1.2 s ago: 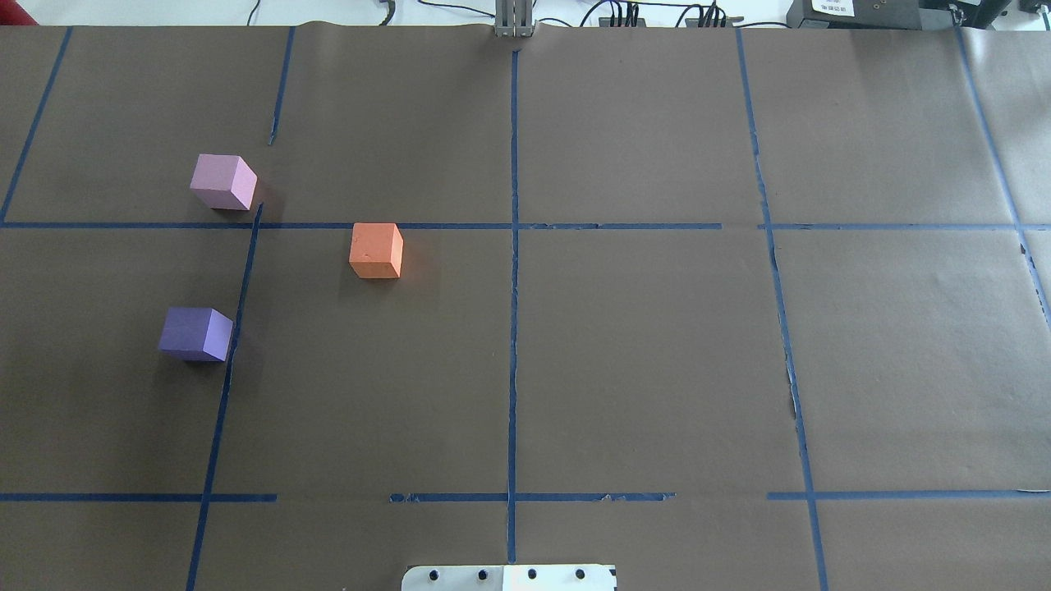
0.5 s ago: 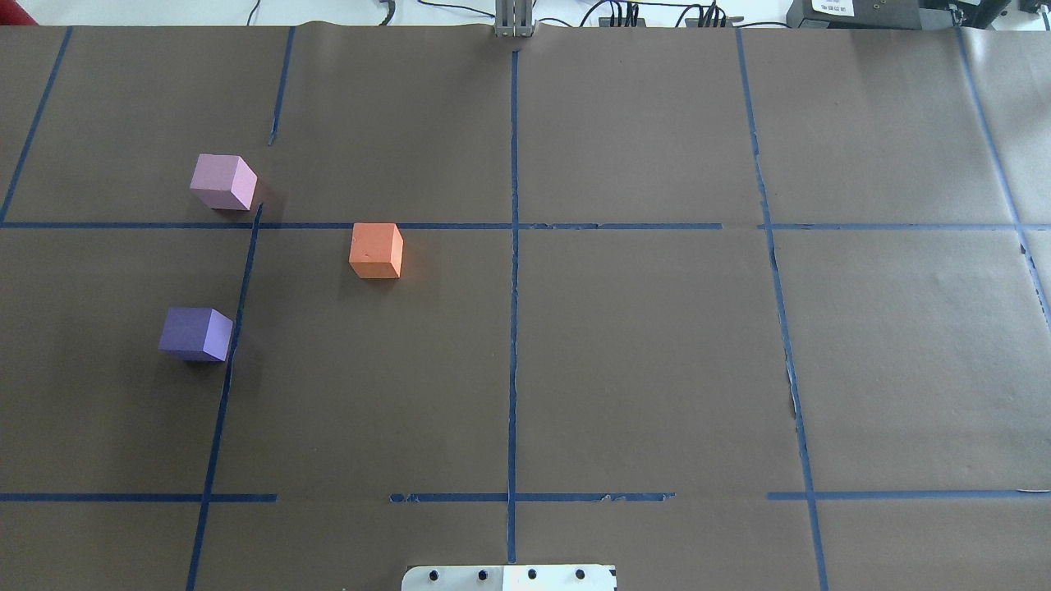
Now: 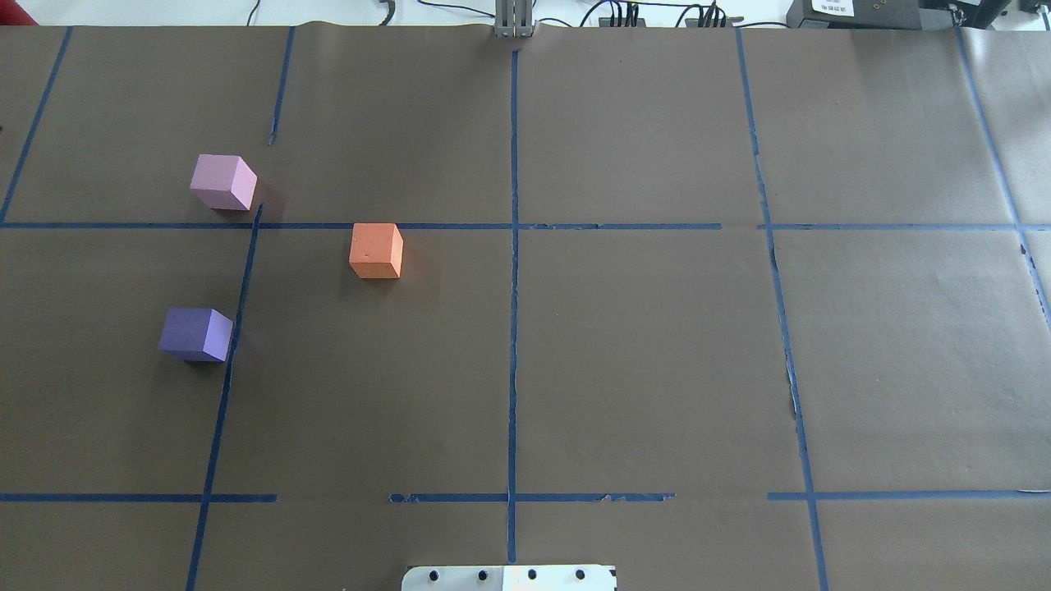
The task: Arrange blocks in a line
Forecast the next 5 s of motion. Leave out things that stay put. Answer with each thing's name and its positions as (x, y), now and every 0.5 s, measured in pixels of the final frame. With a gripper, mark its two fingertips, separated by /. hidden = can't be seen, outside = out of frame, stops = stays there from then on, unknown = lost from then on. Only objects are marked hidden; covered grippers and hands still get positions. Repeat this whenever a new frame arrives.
orange block: (376, 251) (376, 251) (376, 251) (376, 251) (376, 251) (367, 243) (316, 232) (225, 238) (212, 246) stops
robot's left gripper: outside (149, 146)/(210, 152) (292, 201)/(353, 207) (331, 232)/(391, 235) (337, 255)/(395, 257) (352, 259)/(394, 260) (301, 236)/(336, 238) (202, 248)/(237, 248) (192, 254)/(229, 254) (164, 229)/(225, 228) (47, 170)/(113, 175)

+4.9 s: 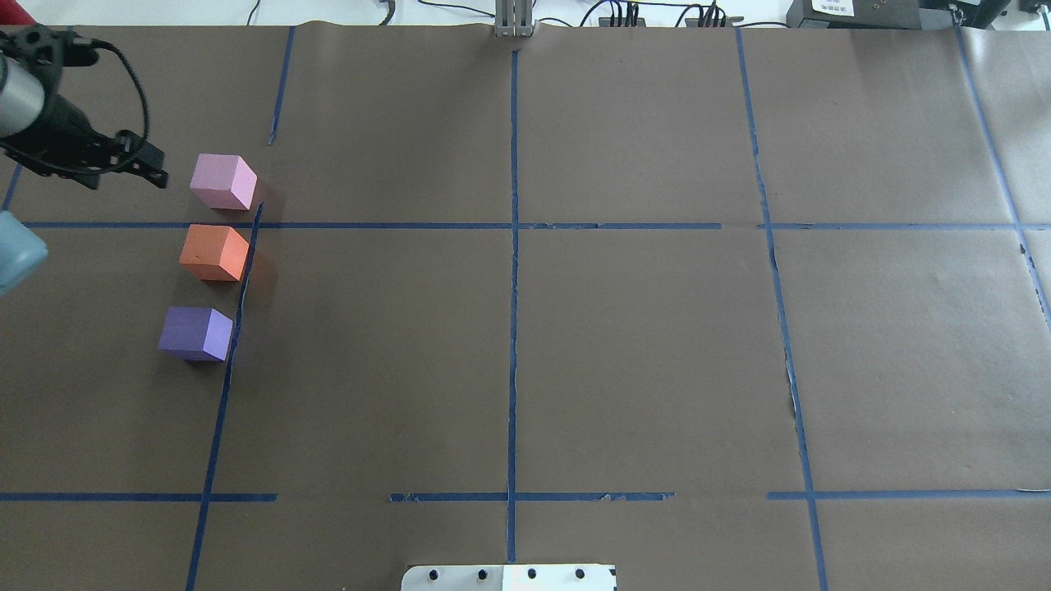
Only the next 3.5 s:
robot's left gripper: (99, 185)/(164, 185) outside outside outside outside stops

